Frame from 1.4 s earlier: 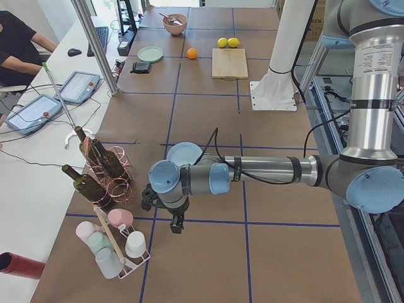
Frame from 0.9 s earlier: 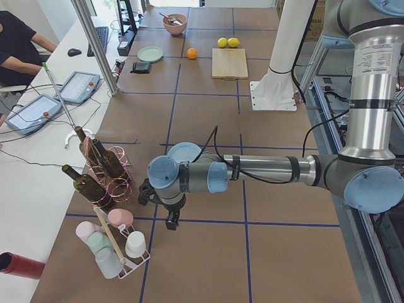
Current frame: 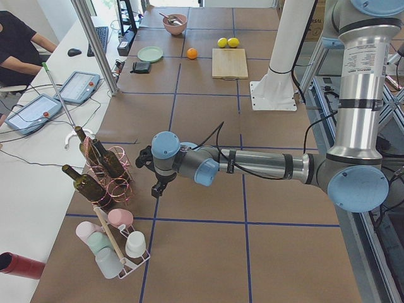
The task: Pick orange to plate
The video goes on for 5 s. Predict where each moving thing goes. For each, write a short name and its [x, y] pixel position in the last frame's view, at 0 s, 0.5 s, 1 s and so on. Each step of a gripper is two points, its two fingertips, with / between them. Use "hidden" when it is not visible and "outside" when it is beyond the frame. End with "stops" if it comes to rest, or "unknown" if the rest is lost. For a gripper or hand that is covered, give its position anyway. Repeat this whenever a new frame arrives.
light blue plate: [185, 157] [185, 157] [185, 157] [185, 157] [185, 157] [185, 157] [186, 156] [187, 155] [184, 138] [181, 114] [187, 96]
robot's left gripper: [160, 194]/[172, 176] [161, 191]/[171, 174] [172, 182]/[177, 164] [179, 179]/[181, 163] [185, 176]/[186, 163] [187, 175]/[188, 165] [188, 175]/[189, 169] [189, 171]/[189, 171] [192, 158]/[192, 158] [183, 124]/[183, 123] [191, 104]/[191, 103]

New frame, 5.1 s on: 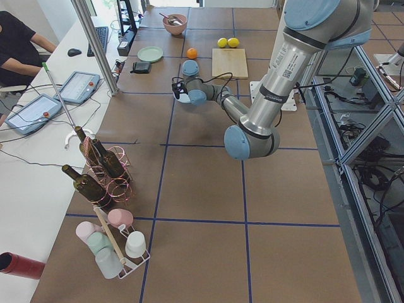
robot's left gripper: [192, 103]/[192, 102] [194, 101]/[194, 101] [196, 104]/[193, 97] [194, 103]/[190, 90] [188, 99]/[185, 86] [183, 98]/[180, 84] stops
robot's right gripper: [199, 2]/outside [198, 2]/outside [196, 9]/[197, 5] [194, 22]/[195, 17] [197, 40]/[197, 33] [198, 50]/[198, 43] [195, 56]/[195, 48] [194, 57]/[194, 50] stops

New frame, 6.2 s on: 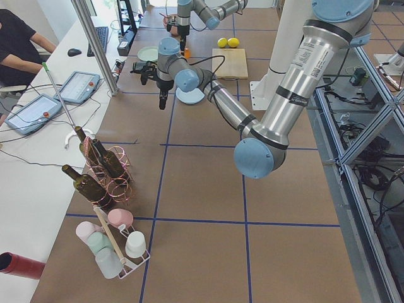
orange: [186, 53] hidden hidden hidden [187, 92] stops
robot's left gripper: [162, 109]/[164, 95] [155, 119]/[160, 105] [147, 128]/[156, 114] [147, 134]/[156, 120] [147, 142]/[158, 129] [145, 164]/[158, 151] [151, 194]/[163, 176] [160, 204]/[170, 185] [165, 210]/[174, 189] [170, 216]/[178, 195] [172, 218]/[179, 196]
robot's right gripper: [183, 56]/[184, 51] [186, 77]/[187, 70] [187, 89]/[188, 83] [187, 92]/[189, 84] [186, 88]/[188, 79] [186, 63]/[185, 53] [185, 34]/[183, 25] [190, 13]/[187, 6] [196, 2]/outside [197, 5]/[194, 0] [198, 7]/[197, 2]

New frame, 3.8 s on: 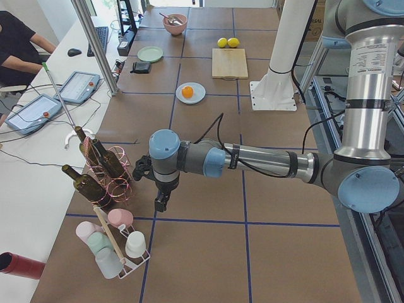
robot's left gripper: [163, 208]/[173, 188] [168, 214]/[177, 193] [171, 217]/[179, 196] [173, 218]/[180, 197] [174, 218]/[181, 197] [176, 220]/[182, 198] stops

